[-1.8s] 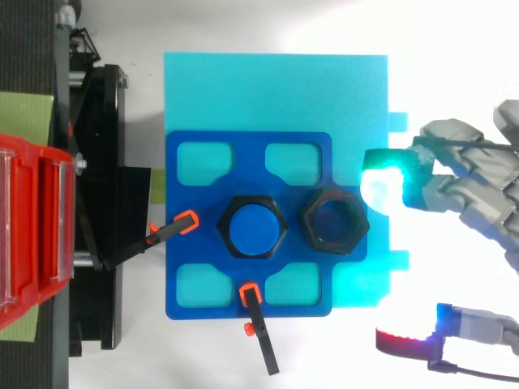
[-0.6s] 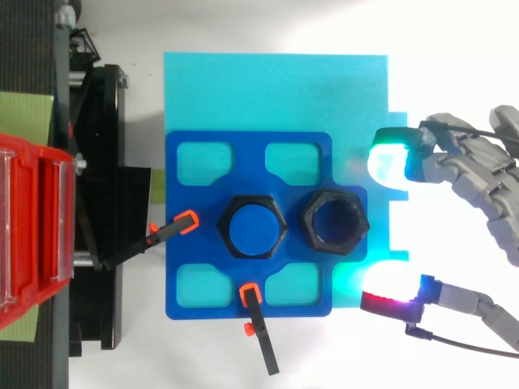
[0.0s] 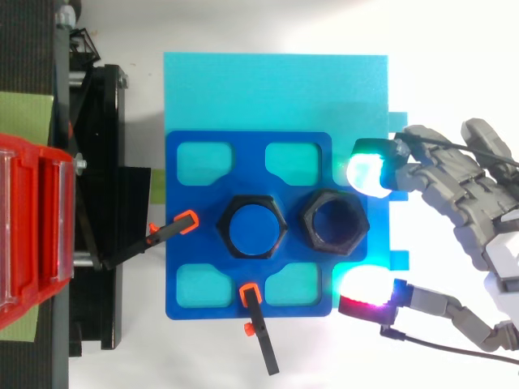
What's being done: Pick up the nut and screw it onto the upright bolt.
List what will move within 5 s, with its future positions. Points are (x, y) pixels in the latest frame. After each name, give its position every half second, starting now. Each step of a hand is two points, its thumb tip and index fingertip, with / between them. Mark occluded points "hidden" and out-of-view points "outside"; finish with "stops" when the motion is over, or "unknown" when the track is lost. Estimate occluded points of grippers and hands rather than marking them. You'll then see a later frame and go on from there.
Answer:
black hex nut: (335, 221) (335, 221) (335, 221) (335, 221) (337, 229) (339, 233) (338, 229) (337, 222) stops
five-fingered robot hand: (358, 280)/(362, 179) (351, 287)/(355, 180) (346, 290)/(349, 183) (342, 290)/(344, 185) (340, 288)/(344, 190) (340, 285)/(346, 193) (339, 278)/(348, 187) (338, 271)/(347, 179) (337, 269)/(345, 176) (338, 271)/(345, 174) (338, 269)/(343, 171)

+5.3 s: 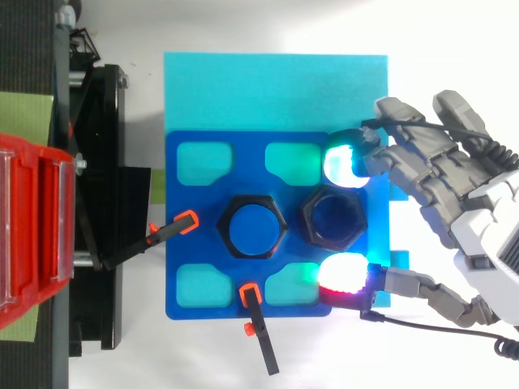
black hex nut: (332, 218) (334, 219) (336, 219) (345, 220) (366, 222) (372, 231) (314, 267) (262, 303) (256, 273) (262, 224) (258, 218)
five-fingered robot hand: (337, 267)/(341, 170) (338, 267)/(344, 172) (338, 267)/(347, 174) (348, 270)/(357, 173) (373, 277)/(378, 169) (387, 291)/(381, 170) (357, 327)/(309, 192) (325, 361)/(245, 219) (305, 324)/(242, 203) (301, 276)/(252, 160) (295, 269)/(249, 156)

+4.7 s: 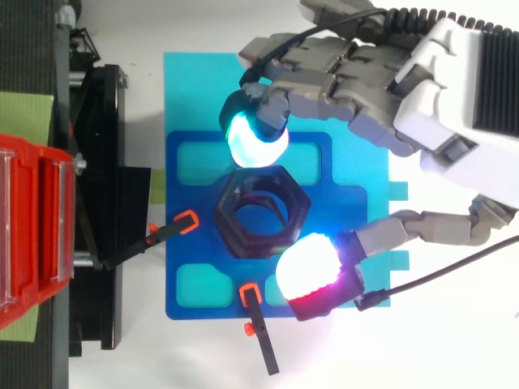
black hex nut: (263, 211) (255, 223) (247, 234) (251, 230) (253, 229) stops
five-fingered robot hand: (300, 263)/(254, 148) (292, 274)/(246, 162) (284, 284)/(238, 177) (286, 279)/(243, 173) (287, 279)/(245, 174) (288, 281)/(245, 177) (288, 283)/(246, 179) (289, 279)/(247, 176) (290, 274)/(248, 172) (293, 272)/(249, 172) (296, 267)/(251, 171)

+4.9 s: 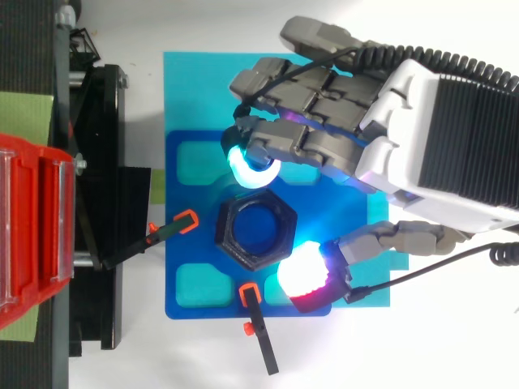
five-fingered robot hand: (296, 267)/(253, 173) (295, 269)/(242, 166) (293, 271)/(230, 160) (292, 273)/(219, 153) (278, 302)/(202, 175) (265, 331)/(184, 198) (259, 342)/(188, 214) (262, 331)/(199, 215) (266, 304)/(211, 199) (270, 276)/(228, 182) (270, 262)/(245, 181)

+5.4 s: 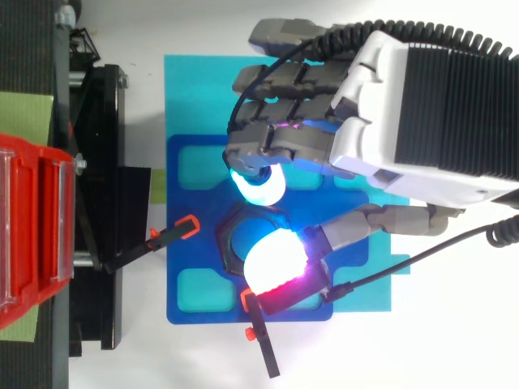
black hex nut: (255, 241) (252, 233) (252, 233) (252, 233) (252, 233) (252, 233) (252, 233) (253, 232) (257, 230) stops
five-fingered robot hand: (268, 258)/(260, 189) (264, 257)/(252, 176) (255, 273)/(170, 127) (229, 343)/(118, 211) (261, 387)/(157, 312) (264, 387)/(161, 317) (270, 367)/(174, 288) (275, 346)/(187, 262) (284, 333)/(195, 253) (295, 313)/(204, 235) (306, 285)/(222, 206)

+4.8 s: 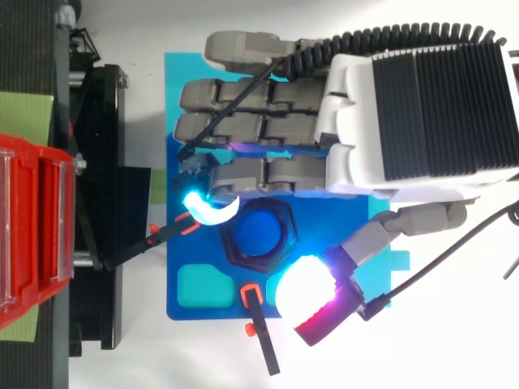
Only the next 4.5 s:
five-fingered robot hand: (298, 289)/(210, 211) (318, 280)/(241, 198) (337, 272)/(272, 185) (315, 299)/(211, 205) (293, 308)/(178, 217) (290, 294)/(189, 212) (292, 278)/(208, 203) (296, 264)/(230, 191) (301, 242)/(269, 182) (306, 236)/(262, 175)

